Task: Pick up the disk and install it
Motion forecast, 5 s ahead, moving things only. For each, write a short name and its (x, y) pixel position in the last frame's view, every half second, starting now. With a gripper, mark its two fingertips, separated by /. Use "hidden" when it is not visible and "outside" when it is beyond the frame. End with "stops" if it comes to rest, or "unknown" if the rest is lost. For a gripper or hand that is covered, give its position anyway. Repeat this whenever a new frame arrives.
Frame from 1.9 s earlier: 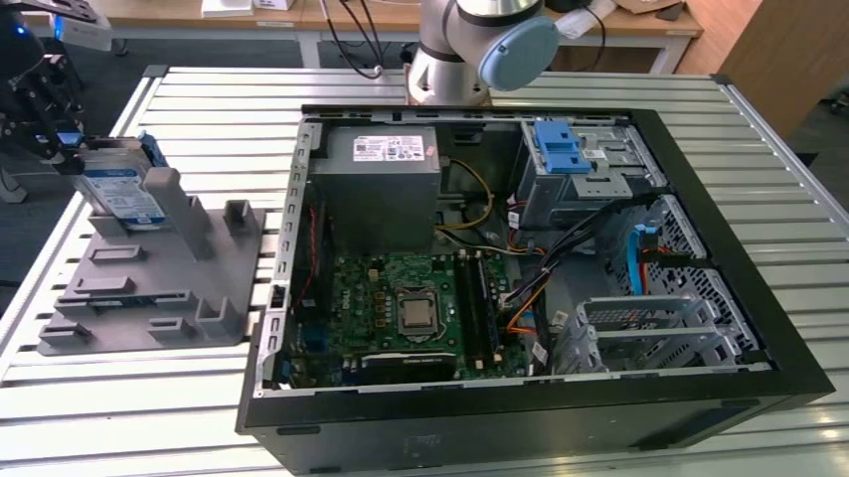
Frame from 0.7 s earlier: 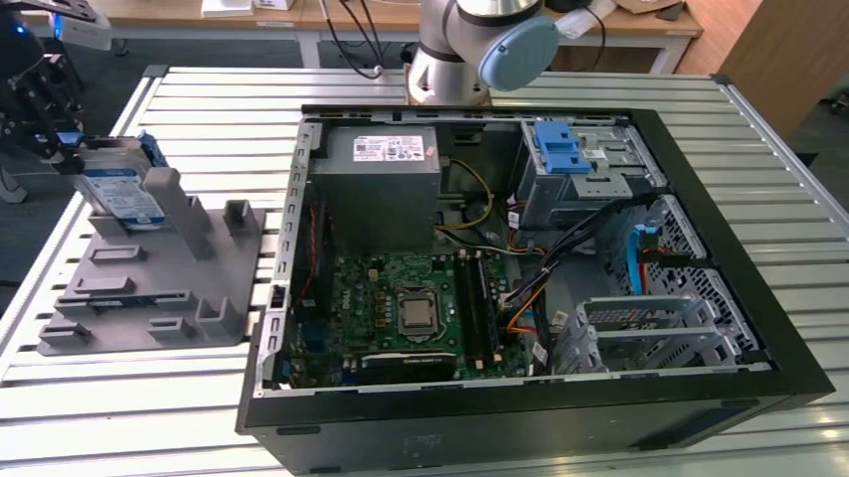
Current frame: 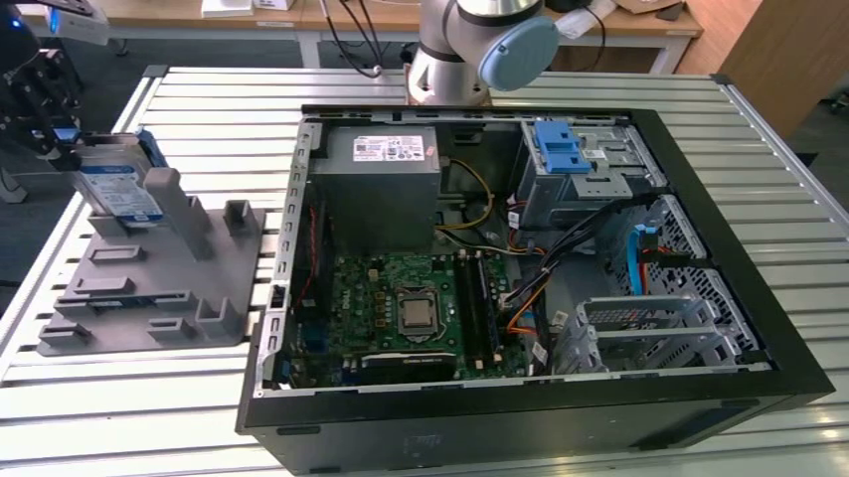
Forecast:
hard disk in blue caddy: (122, 179) (120, 177) (119, 176) (118, 175) (118, 173) (117, 172) (115, 169) (113, 166) (111, 163) (109, 160) (107, 157)
gripper: (81, 155)/(71, 171) (79, 152)/(69, 168) (78, 150)/(68, 167) (77, 149)/(67, 166) (77, 149)/(66, 165) (75, 146)/(65, 163) (72, 143)/(62, 159) (70, 140)/(59, 156) (68, 137)/(57, 153) (66, 134)/(55, 150) (62, 129)/(51, 145)

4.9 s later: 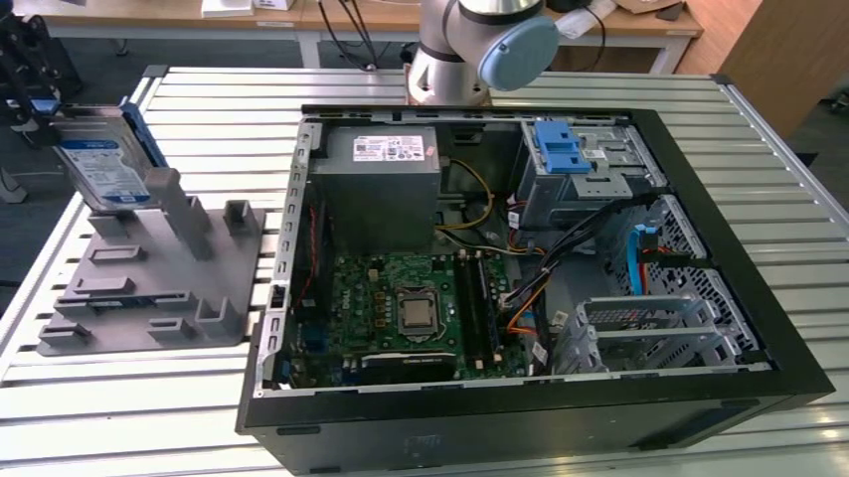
hard disk in blue caddy: (107, 158) (106, 153) (103, 149) (101, 146) (99, 143) (97, 140) (95, 137) stops
gripper: (63, 130)/(52, 146) (59, 125)/(48, 141) (56, 120)/(44, 137) (53, 117)/(41, 133) (50, 113)/(38, 129) (48, 109)/(35, 125) (45, 105)/(32, 121) stops

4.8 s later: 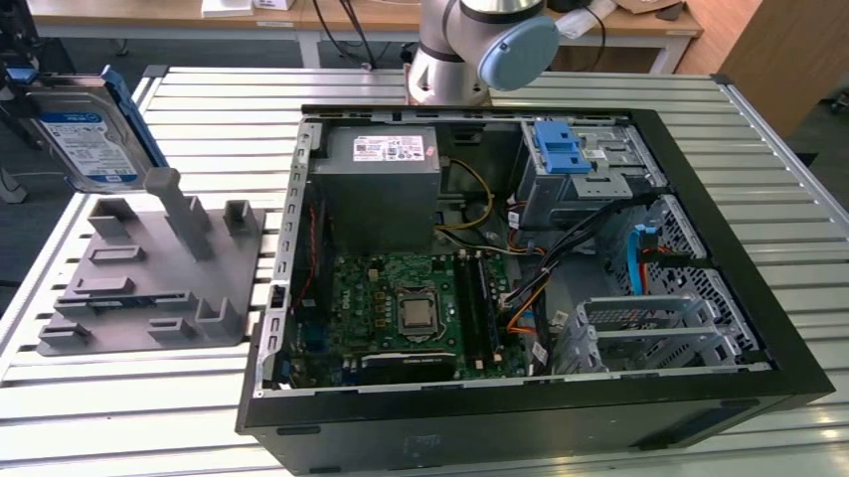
hard disk in blue caddy: (93, 134) (92, 132) (87, 125) (82, 118) (78, 112) (75, 108) (72, 104) (69, 99) (67, 95) (64, 91) (63, 87)
gripper: (42, 102)/(30, 118) (42, 101)/(29, 117) (37, 94)/(24, 111) (31, 85)/(17, 102) (25, 78)/(11, 95) (22, 73)/(7, 90) (17, 67)/(3, 83) (14, 63)/outside (11, 59)/outside (8, 54)/outside (5, 50)/outside

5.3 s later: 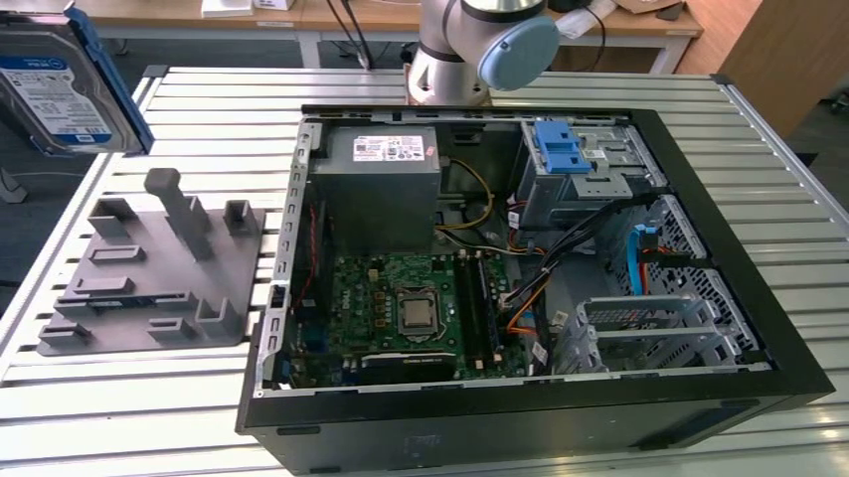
hard disk in blue caddy: (61, 85) (60, 82) (59, 79) (57, 77) (56, 75) (55, 74) (54, 72) (53, 70) (52, 68) stops
gripper: (3, 47)/outside outside outside outside outside outside outside outside outside stops

